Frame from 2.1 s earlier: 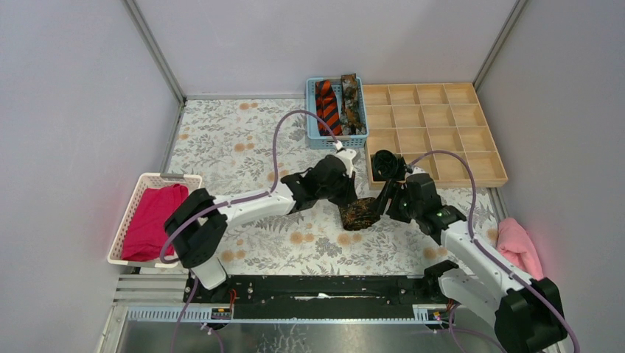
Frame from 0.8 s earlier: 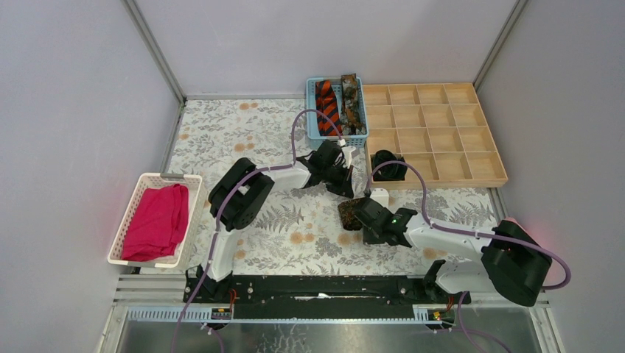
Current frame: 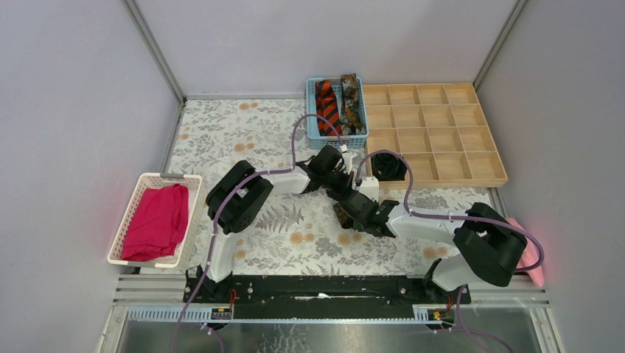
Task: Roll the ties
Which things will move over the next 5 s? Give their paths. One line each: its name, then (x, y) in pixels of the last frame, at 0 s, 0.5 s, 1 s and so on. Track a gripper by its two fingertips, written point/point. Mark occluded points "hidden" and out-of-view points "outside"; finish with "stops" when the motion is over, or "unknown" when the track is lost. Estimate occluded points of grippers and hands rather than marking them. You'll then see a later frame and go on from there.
robot's left gripper: (353, 202)/(353, 202) (346, 192)/(346, 192) (333, 182)/(333, 182) (317, 200)/(317, 200) (329, 210)/(329, 210) (334, 219)/(334, 219) (331, 210)/(331, 210) (341, 187)/(341, 187) (337, 193)/(337, 193) (334, 202)/(334, 202) (320, 191)/(320, 191)
robot's right gripper: (362, 222)/(362, 222) (370, 222)/(370, 222) (380, 213)/(383, 213) (376, 199)/(382, 198) (351, 196)/(373, 190) (341, 205)/(366, 195) (355, 210)/(374, 205) (378, 240)/(381, 239) (374, 231)/(374, 231) (373, 224)/(373, 224) (370, 212)/(388, 211)

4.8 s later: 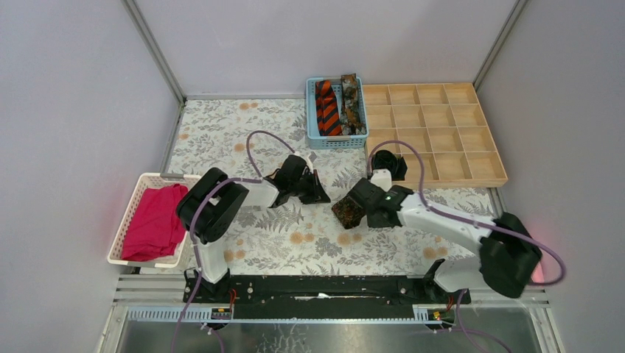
robot's left gripper: (329, 198)/(329, 198) (321, 197)/(321, 197) (334, 214)/(334, 214) (339, 225)/(339, 225) (339, 227)/(339, 227) (338, 230)/(338, 230) (338, 228)/(338, 228) (336, 228)/(336, 228) (336, 224)/(336, 224) (334, 228)/(334, 227) (332, 235)/(339, 226)
robot's right gripper: (376, 222)/(382, 221) (350, 197)/(377, 191) (344, 198)/(370, 188) (339, 200)/(364, 191) (341, 210)/(365, 201) (342, 209)/(366, 200) (348, 194)/(375, 190) (362, 201)/(387, 205) (361, 202)/(383, 209) stops

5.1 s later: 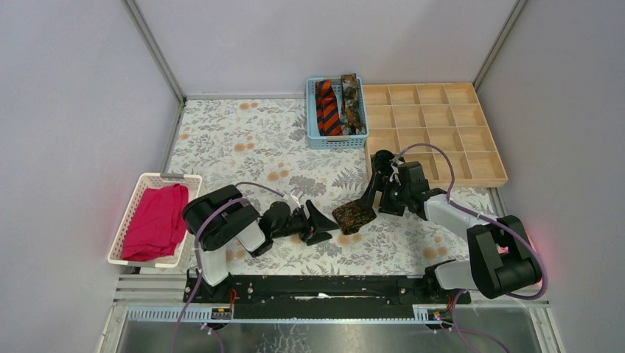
brown patterned rolled tie: (353, 216) (354, 219) (354, 222) (353, 223) (351, 224) (350, 226) (353, 224) (365, 189) (382, 147) (382, 140) (377, 130)
robot's left gripper: (332, 235)/(339, 225) (337, 229)/(344, 218) (342, 227)/(349, 216) (344, 228)/(351, 217) (348, 227)/(354, 218) (351, 227)/(353, 224) (351, 227)/(353, 224) (360, 198)/(364, 197) (372, 153)/(377, 153) (377, 137)/(382, 136) (366, 125)/(371, 125)
robot's right gripper: (358, 203)/(379, 210) (358, 209)/(375, 215) (359, 213)/(370, 219) (359, 217)/(365, 221) (356, 216)/(361, 220) (352, 221)/(357, 225) (354, 195)/(372, 201) (377, 187)/(399, 194) (400, 178)/(424, 188) (401, 176)/(426, 186) (396, 174)/(422, 183)

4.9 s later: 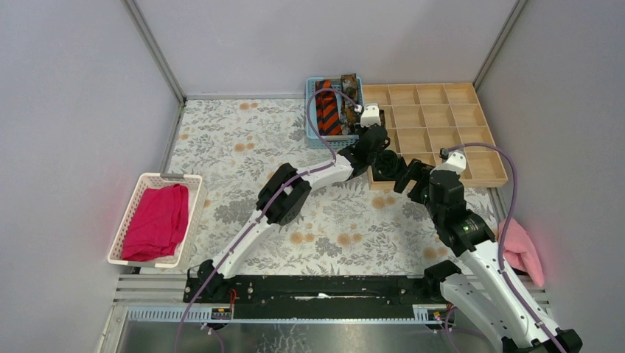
robot's left gripper: (367, 125)/(372, 124) (368, 125)/(373, 124) (371, 125)/(376, 125) (368, 130)/(380, 129) (365, 136)/(382, 134) (363, 135)/(387, 132) (345, 108)/(358, 104) (328, 112)/(328, 112) (329, 119)/(330, 119) (357, 108)/(358, 108) (370, 119)/(370, 118)
robot's right gripper: (396, 174)/(422, 183) (393, 172)/(418, 180) (391, 171)/(417, 179) (388, 172)/(413, 180) (387, 170)/(412, 178) (387, 162)/(412, 171) (393, 132)/(397, 134) (387, 124)/(387, 124) (387, 123)/(387, 123) (385, 124)/(385, 124) (383, 136)/(383, 136)

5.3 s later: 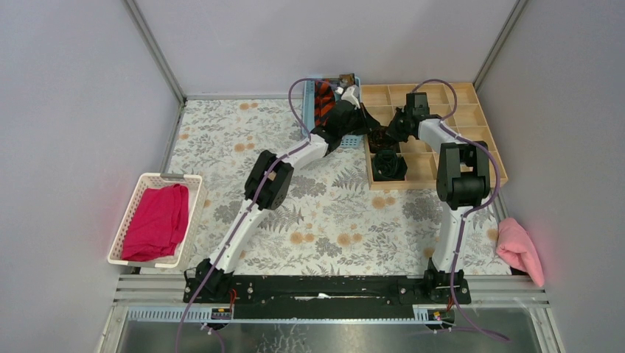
robot's left gripper: (373, 119)/(374, 119) (347, 112)/(349, 111) (333, 110)/(334, 110) (330, 114)/(331, 114) (330, 115)/(330, 114) (329, 116)/(330, 115) (327, 119)/(328, 119) stops
robot's right gripper: (383, 135)/(383, 135) (379, 116)/(379, 116) (363, 115)/(363, 115) (376, 129)/(376, 129) (377, 135)/(377, 135) (378, 124)/(378, 124) (366, 127)/(366, 127) (367, 141)/(367, 141) (373, 135)/(373, 135) (370, 143)/(370, 143) (367, 120)/(367, 120)

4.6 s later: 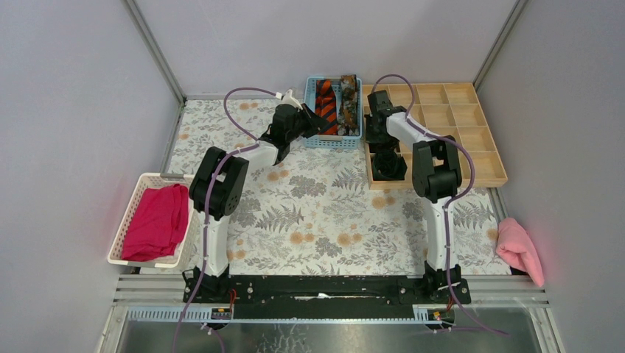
robot's right gripper: (370, 143)/(370, 143) (367, 119)/(367, 119) (390, 129)/(390, 129) (392, 137)/(392, 137) (388, 131)/(388, 131) (389, 122)/(389, 122) (387, 117)/(387, 117) (388, 126)/(388, 126) (387, 130)/(387, 130) (382, 132)/(382, 132) (381, 117)/(381, 117)

